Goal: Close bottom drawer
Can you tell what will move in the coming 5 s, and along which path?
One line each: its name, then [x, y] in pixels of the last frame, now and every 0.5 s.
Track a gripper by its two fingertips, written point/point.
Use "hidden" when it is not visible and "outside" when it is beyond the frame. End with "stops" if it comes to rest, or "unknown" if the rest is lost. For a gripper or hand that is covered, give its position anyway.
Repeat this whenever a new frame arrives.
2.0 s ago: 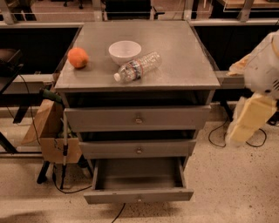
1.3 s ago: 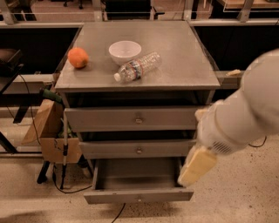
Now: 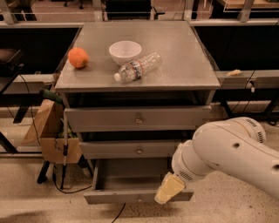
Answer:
robot gripper: [158, 201]/[180, 146] [162, 201]/[179, 151] [166, 202]/[181, 159] [165, 202]/[180, 159] [164, 201]/[177, 162] [163, 202]/[174, 166] [162, 204]/[170, 168] [162, 204]/[169, 168] [157, 204]/[162, 169] [150, 204]/[153, 169] [147, 204]/[149, 170]

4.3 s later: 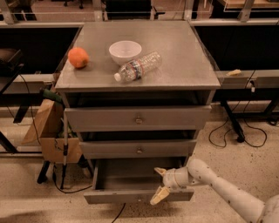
robot gripper: [152, 203]/[155, 169] [148, 204]/[150, 170] [146, 204]/[147, 170] [146, 203]/[147, 169] [148, 204]/[150, 169] [150, 205]/[152, 170] [149, 204]/[151, 170] [148, 198]/[148, 172] [147, 194]/[147, 177] [147, 190]/[147, 181] [146, 188]/[147, 181]

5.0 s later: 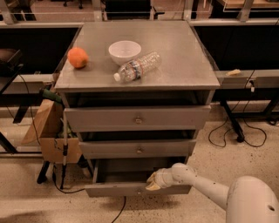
grey drawer with round knob: [138, 176] [138, 175] [138, 174] [138, 174] [138, 174] [138, 174] [138, 174] [138, 173] [138, 171] [138, 170] [138, 169]
robot gripper: [146, 188]/[147, 181] [146, 187]/[147, 180] [146, 186]/[146, 179] [146, 187]/[148, 164] [147, 189]/[151, 159] [148, 189]/[152, 161] [147, 187]/[148, 168] [147, 185]/[148, 174] [146, 182]/[147, 173] [146, 180]/[147, 173] [145, 177]/[146, 171]

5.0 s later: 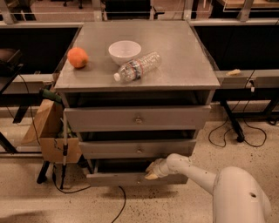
robot gripper: [145, 177]/[146, 171] [145, 177]/[146, 169] [144, 177]/[146, 166] [147, 187]/[151, 164] [150, 198]/[156, 162] [154, 196]/[158, 175] [155, 190]/[156, 185] [152, 185]/[152, 182] [149, 182]/[149, 179] [147, 180]/[147, 178] [146, 187]/[148, 174]

